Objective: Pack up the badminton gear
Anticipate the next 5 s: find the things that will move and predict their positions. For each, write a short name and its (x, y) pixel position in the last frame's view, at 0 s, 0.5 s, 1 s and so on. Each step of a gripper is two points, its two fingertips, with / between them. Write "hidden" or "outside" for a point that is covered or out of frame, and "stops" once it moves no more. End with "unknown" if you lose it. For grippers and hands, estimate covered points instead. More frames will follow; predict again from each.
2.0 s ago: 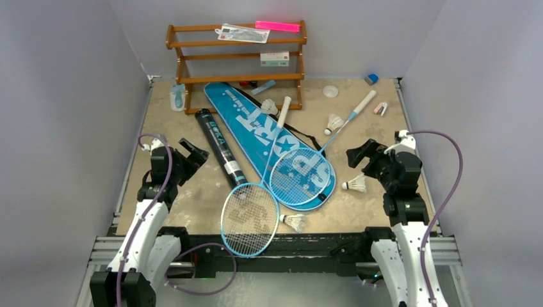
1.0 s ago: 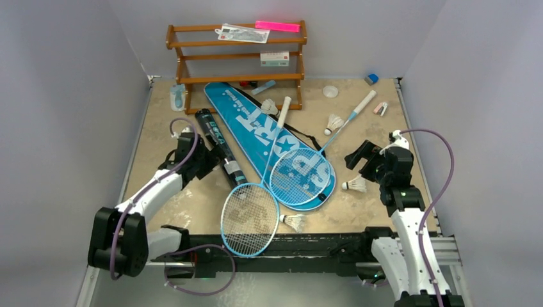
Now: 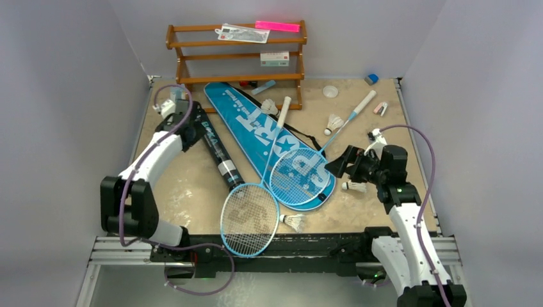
black shuttlecock tube: (216, 147) (216, 149) (217, 151) (207, 145) (195, 136) (196, 136) (197, 138) (197, 147) (210, 162) (220, 163) (230, 164)
blue badminton racket: (260, 185) (260, 185) (260, 185) (260, 186) (259, 186) (256, 186) (247, 176) (228, 168) stops
robot's left gripper: (189, 144)/(201, 134) (202, 160)/(222, 145) (213, 164)/(231, 153) (192, 146)/(206, 136) (192, 143)/(206, 132) (198, 147)/(211, 135) (197, 148)/(211, 137) (185, 148)/(201, 137) (219, 177)/(234, 166) (230, 178)/(243, 165) (235, 176)/(247, 163)
robot's right gripper: (326, 166)/(343, 169) (317, 172)/(334, 172) (318, 172)/(334, 172) (309, 181)/(324, 181) (277, 229)/(287, 220) (273, 240)/(273, 240) (247, 225)/(247, 225) (240, 197)/(240, 197) (277, 195)/(278, 194) (271, 207)/(284, 195) (261, 209)/(277, 196)

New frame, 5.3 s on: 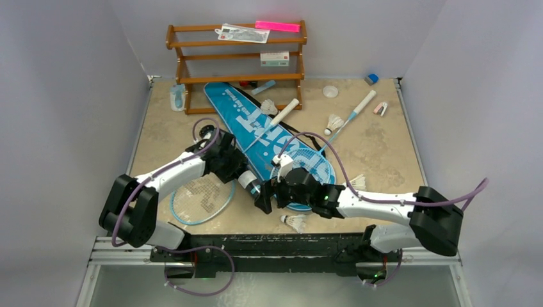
black shuttlecock tube: (235, 165) (236, 164) (241, 165) (235, 170) (232, 174) (231, 176) (228, 176) (227, 177) (227, 180) (227, 184) (222, 202)
robot's left gripper: (235, 176)/(247, 163) (236, 174)/(249, 159) (221, 156)/(241, 148) (239, 163)/(248, 187) (245, 168)/(243, 198) (247, 169)/(246, 197) (248, 171)/(247, 198) (248, 174)/(247, 195) (240, 161)/(244, 183) (241, 153)/(247, 180) (224, 134)/(244, 156)
robot's right gripper: (255, 203)/(273, 192) (254, 200)/(268, 193) (258, 202)/(272, 195) (262, 202)/(275, 195) (261, 204)/(273, 196) (257, 200)/(269, 192) (251, 194)/(263, 186) (246, 192)/(262, 181) (267, 176)/(287, 163) (279, 197)/(298, 186) (270, 198)/(281, 196)

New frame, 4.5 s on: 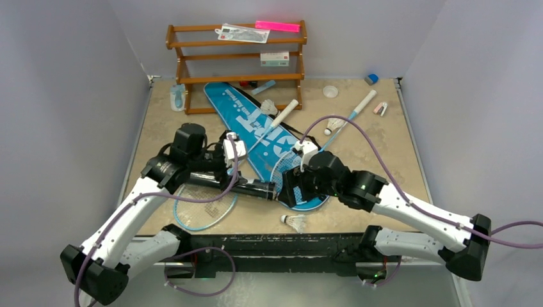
black shuttlecock tube: (227, 184) (222, 202) (217, 219) (214, 227) (211, 232) (211, 233) (215, 228) (228, 194) (232, 193) stops
robot's left gripper: (241, 153)/(247, 180) (223, 134)/(244, 155) (225, 148)/(244, 162) (214, 148)/(236, 159) (210, 148)/(233, 158) (210, 149)/(233, 158) (211, 147)/(232, 157) (211, 138)/(234, 158) (243, 165)/(244, 195) (245, 176)/(244, 204) (246, 180)/(245, 206)
robot's right gripper: (279, 197)/(298, 186) (270, 198)/(281, 196) (259, 203)/(268, 203) (245, 227)/(258, 212) (245, 247)/(253, 224) (250, 250)/(258, 229) (255, 245)/(260, 228) (261, 204)/(270, 191) (262, 200)/(270, 189) (262, 199)/(270, 188) (261, 196)/(268, 184)

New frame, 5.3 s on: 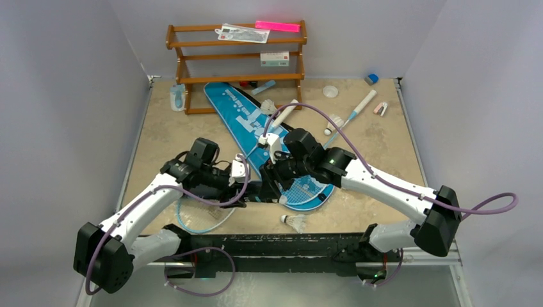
black shuttlecock tube: (232, 188) (222, 183) (212, 177) (199, 172) (193, 169) (191, 167) (191, 167) (187, 159) (200, 151) (229, 154) (244, 164)
white feather shuttlecock: (294, 221) (294, 221) (294, 221) (294, 221) (294, 221) (294, 221) (293, 221) (290, 212) (296, 196) (309, 184) (312, 178)
robot's left gripper: (248, 185)/(247, 205) (246, 186)/(246, 204) (228, 162)/(237, 178) (208, 148)/(222, 160) (194, 143)/(212, 152) (192, 142)/(210, 150) (192, 142)/(210, 150) (184, 140)/(203, 147) (192, 115)/(211, 125) (241, 137)/(249, 149) (257, 148)/(263, 165)
robot's right gripper: (260, 194)/(268, 183) (263, 187)/(279, 169) (282, 194)/(295, 181) (275, 218)/(285, 207) (277, 218)/(286, 206) (283, 225)/(289, 213) (282, 222)/(286, 215) (274, 211)/(278, 205) (285, 180)/(291, 176) (304, 165)/(311, 163) (310, 162)/(316, 160)

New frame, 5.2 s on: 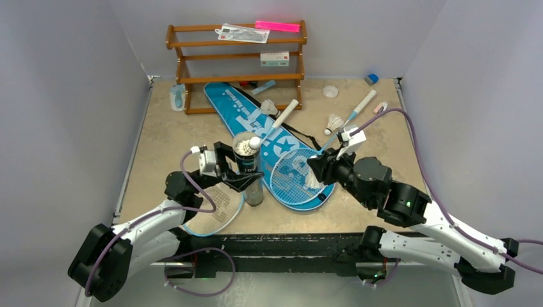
white feather shuttlecock: (314, 176) (305, 158) (278, 131) (262, 123) (252, 121) (249, 123) (245, 125) stops
robot's left gripper: (258, 152)/(263, 171) (256, 149)/(263, 169) (254, 143)/(263, 159) (255, 141)/(264, 158) (255, 142)/(264, 159) (256, 143)/(264, 160) stops
robot's right gripper: (308, 158)/(315, 156) (302, 144)/(308, 140) (279, 113)/(285, 108) (255, 105)/(260, 99) (256, 106)/(261, 99) (250, 109)/(256, 103) (243, 112)/(248, 106) (242, 113)/(247, 106) (246, 117)/(251, 111) (243, 114)/(249, 107) (243, 114)/(248, 108)

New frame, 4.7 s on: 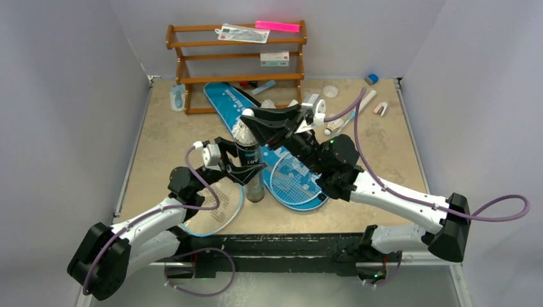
black shuttlecock tube: (251, 162) (251, 162) (251, 162) (251, 162) (251, 162) (251, 162) (252, 162) (252, 162) (251, 161) (255, 164) (262, 170)
white feather shuttlecock: (245, 128) (247, 131) (247, 132) (247, 132) (247, 131) (248, 132) (248, 133) (249, 132) (248, 127) (251, 127) (260, 132)
robot's left gripper: (258, 146)/(266, 163) (258, 146)/(266, 163) (258, 147)/(265, 164) (258, 146)/(266, 163) (259, 146)/(266, 163) (259, 146)/(266, 163) (259, 146)/(266, 163) (259, 145)/(266, 162) (258, 145)/(266, 161) (260, 145)/(270, 160) (268, 150)/(281, 165)
robot's right gripper: (243, 114)/(248, 108) (246, 117)/(251, 110) (247, 118)/(252, 112) (246, 121)/(251, 115) (244, 120)/(250, 114) (243, 122)/(248, 115) (244, 123)/(248, 117) (244, 128)/(252, 117) (241, 135)/(260, 110) (257, 146)/(276, 122) (258, 161)/(275, 140)

